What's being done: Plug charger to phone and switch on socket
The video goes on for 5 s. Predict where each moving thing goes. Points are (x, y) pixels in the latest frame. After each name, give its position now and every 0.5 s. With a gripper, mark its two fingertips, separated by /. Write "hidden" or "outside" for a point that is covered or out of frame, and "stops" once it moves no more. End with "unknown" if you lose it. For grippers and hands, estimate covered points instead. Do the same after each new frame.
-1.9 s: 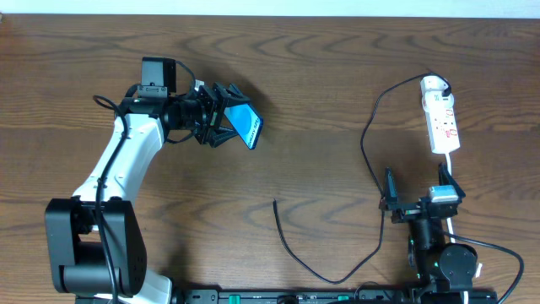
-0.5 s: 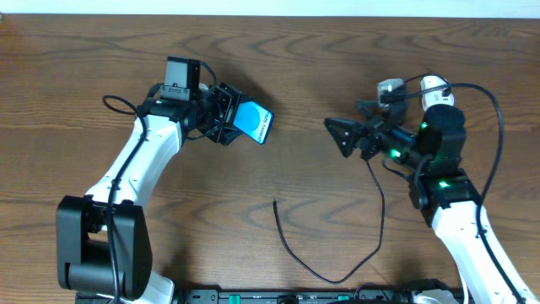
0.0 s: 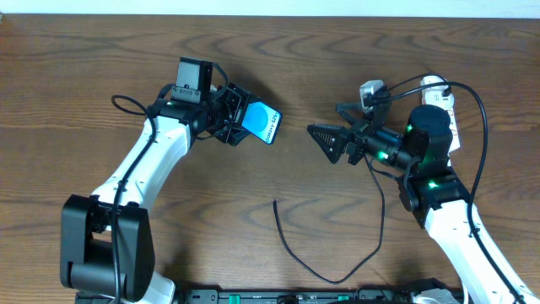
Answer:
blue-screen smartphone: (256, 119) (256, 119) (267, 123) (278, 127) (290, 131) (297, 133) (298, 133) (300, 133) (300, 133) (300, 133) (308, 130)
robot's left gripper: (249, 128)/(258, 100) (249, 128)/(258, 100) (259, 133)/(269, 105) (271, 139)/(282, 111) (281, 142)/(292, 114) (287, 144)/(298, 116) (290, 143)/(300, 115) (291, 144)/(301, 115) (291, 144)/(301, 115) (291, 143)/(301, 115) (289, 146)/(303, 111)
robot's right gripper: (309, 127)/(334, 109) (304, 126)/(330, 124) (283, 133)/(311, 129) (283, 133)/(312, 130) (283, 136)/(314, 134) (283, 136)/(312, 135) (289, 136)/(308, 135) (294, 136)/(303, 135) (296, 135)/(302, 135) (300, 135)/(300, 135) (304, 137)/(304, 137)

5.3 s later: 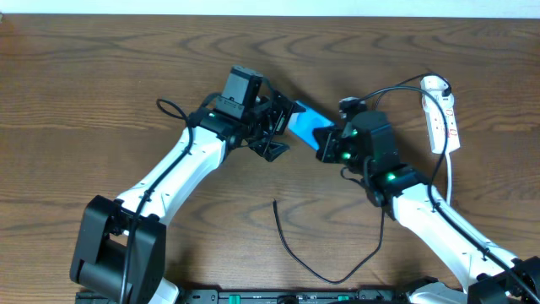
blue-screen smartphone: (313, 127) (331, 116) (328, 102) (315, 93) (300, 90) (296, 92) (294, 92) (291, 93) stops
robot's left gripper: (287, 145)/(303, 110) (275, 132)/(287, 96) (281, 113)/(292, 77) (280, 98)/(290, 63) (280, 92)/(290, 58) (280, 92)/(290, 58) (280, 89)/(288, 60) (281, 83)/(286, 66) (282, 80)/(285, 69) (283, 78)/(284, 72) (283, 76)/(284, 74)
robot's right gripper: (317, 131)/(317, 131) (339, 120)/(339, 120) (334, 104)/(334, 104) (319, 93)/(319, 93) (304, 96)/(304, 96) (299, 98)/(299, 98) (299, 97)/(299, 97) (296, 98)/(296, 98) stops

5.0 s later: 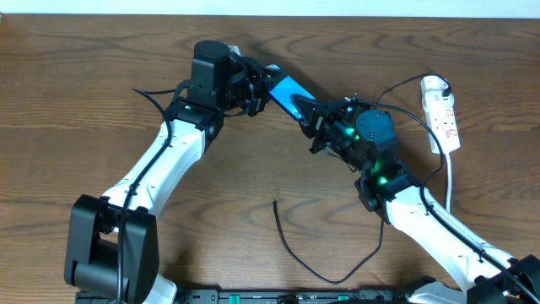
blue-screen smartphone: (289, 94) (290, 94) (274, 95) (233, 97) (191, 100) (179, 103) stops
robot's left gripper: (283, 76)/(284, 74) (283, 76)/(283, 75) (269, 70)/(269, 68) (204, 74)/(204, 72) (186, 79)/(186, 77) (178, 80)/(178, 79) stops
robot's right gripper: (292, 99)/(292, 99) (294, 89)/(289, 109) (297, 81)/(287, 118) (304, 82)/(300, 117) (306, 87)/(313, 119) (309, 92)/(334, 120) (314, 120)/(347, 141) (277, 155)/(315, 166) (271, 185)/(309, 189) (266, 196)/(305, 196) (266, 206)/(304, 204)

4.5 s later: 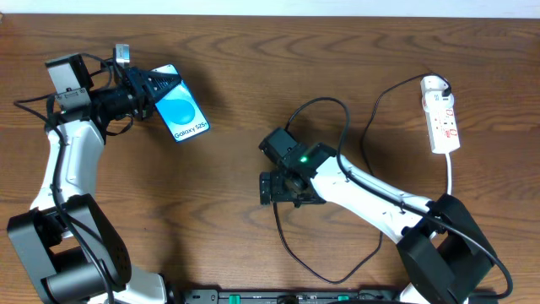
robot's right gripper: (266, 196)/(305, 196) (266, 206)/(304, 204) (269, 211)/(305, 209) (270, 215)/(305, 212) (278, 216)/(304, 215) (278, 212)/(305, 213) (279, 210)/(306, 212) (274, 206)/(304, 208) (280, 208)/(308, 211) stops

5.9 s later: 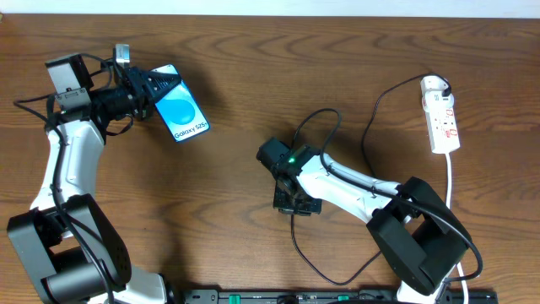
blue-screen smartphone: (178, 103) (178, 103) (178, 103) (177, 99) (173, 90) (170, 82) (167, 74) (176, 73) (182, 72) stops
black charging cable: (381, 193) (381, 193) (380, 191) (373, 186) (363, 183) (351, 181) (339, 179) (335, 177) (332, 176) stops
robot's left gripper: (178, 80)/(178, 79) (178, 80)/(178, 79) (178, 80)/(178, 79) (177, 76)/(177, 75) (178, 69)/(178, 68) (176, 58)/(175, 57) (171, 46)/(171, 45) (183, 43)/(183, 43) (187, 42)/(187, 41) stops
robot's right gripper: (292, 209)/(298, 210) (294, 210)/(296, 210) (295, 205)/(295, 205) (257, 187)/(257, 187) (231, 174)/(231, 174) (219, 164)/(219, 164) (210, 148)/(210, 148) (208, 144)/(208, 144) (207, 139)/(207, 139) (205, 133)/(205, 133) (205, 132)/(205, 132)

